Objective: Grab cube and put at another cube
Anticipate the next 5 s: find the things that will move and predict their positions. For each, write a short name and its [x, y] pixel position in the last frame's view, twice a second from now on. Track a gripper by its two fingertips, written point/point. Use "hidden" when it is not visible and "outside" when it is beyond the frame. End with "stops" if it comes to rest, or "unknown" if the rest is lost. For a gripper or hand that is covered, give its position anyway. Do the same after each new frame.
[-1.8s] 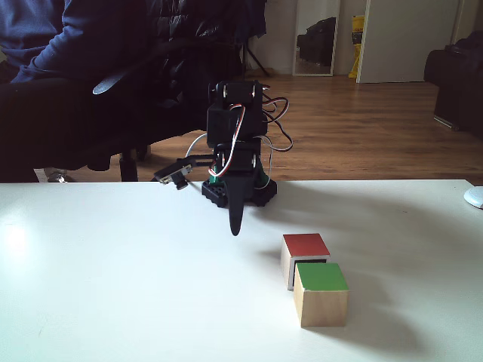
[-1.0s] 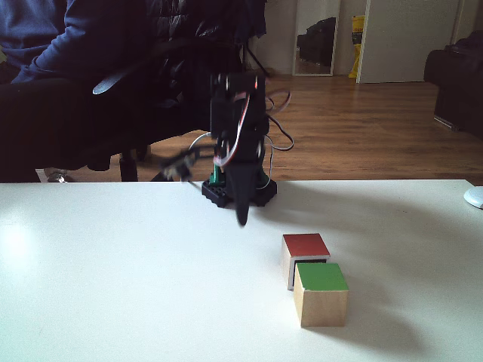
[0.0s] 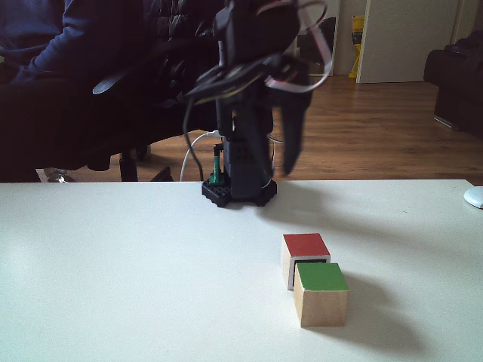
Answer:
wooden cube with green top: [321, 294] [321, 294] [321, 294] [321, 294] [321, 294] [321, 294] [321, 294] [321, 294] [325, 288] [336, 247] [313, 216]
gripper: [273, 179]/[282, 178] [274, 180]/[312, 181] [266, 203]/[326, 206] [287, 227]/[354, 229] [294, 258]/[361, 261] [287, 268]/[352, 272] [283, 281]/[344, 286] [294, 292]/[352, 297] [301, 298]/[341, 303] [315, 251]/[356, 255] [290, 218]/[330, 221]

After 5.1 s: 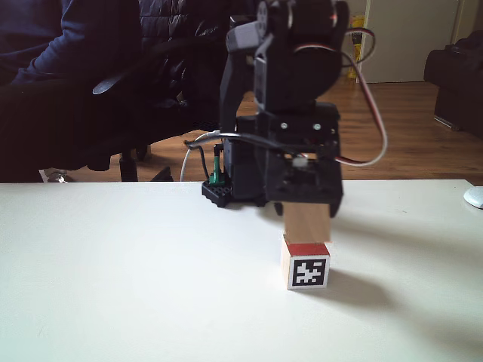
wooden cube with green top: [306, 213] [300, 203] [303, 210] [307, 218] [308, 221] [309, 223] [310, 225] stops
gripper: [285, 217]/[325, 219] [280, 208]/[317, 210] [284, 214]/[321, 217] [288, 222]/[325, 225] [289, 224]/[326, 227] [289, 226]/[338, 230] [295, 209]/[349, 212] [306, 178]/[338, 171] [279, 226]/[279, 226] [255, 243]/[255, 243] [262, 229]/[262, 229]

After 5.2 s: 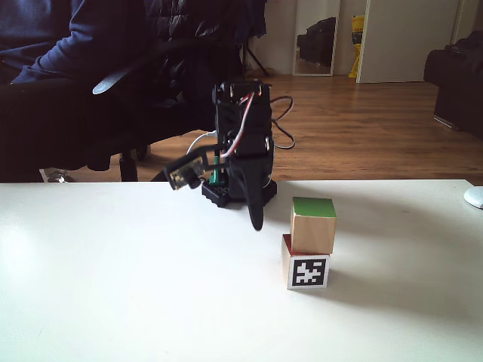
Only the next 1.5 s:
gripper: [259, 229]/[259, 229] [238, 235]/[238, 235] stops

